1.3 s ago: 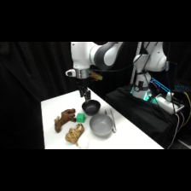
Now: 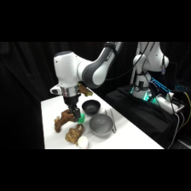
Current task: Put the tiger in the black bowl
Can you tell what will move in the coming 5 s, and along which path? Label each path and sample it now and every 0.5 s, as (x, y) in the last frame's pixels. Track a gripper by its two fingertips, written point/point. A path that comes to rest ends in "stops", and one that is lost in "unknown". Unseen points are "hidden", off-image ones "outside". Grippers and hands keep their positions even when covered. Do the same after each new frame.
striped plush tiger: (75, 134) (75, 134) (75, 134) (74, 134) (73, 132) (75, 124) (77, 116) (81, 107) (88, 102) (90, 103) (90, 104)
black robot gripper: (77, 121)/(72, 114) (78, 132)/(72, 125) (77, 138)/(73, 130) (77, 138)/(73, 132) (75, 135)/(73, 132) (77, 126)/(75, 124) (79, 117)/(77, 115) (83, 108)/(81, 106) (89, 103)/(87, 101) (91, 103)/(89, 101) (91, 102)/(88, 99)

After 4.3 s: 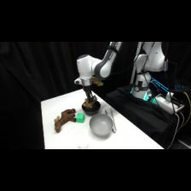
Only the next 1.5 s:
striped plush tiger: (90, 102) (90, 104) (90, 105) (91, 107)
black robot gripper: (91, 103)/(89, 101) (91, 102)/(88, 99) (91, 102)/(87, 98) (91, 101)/(86, 96)

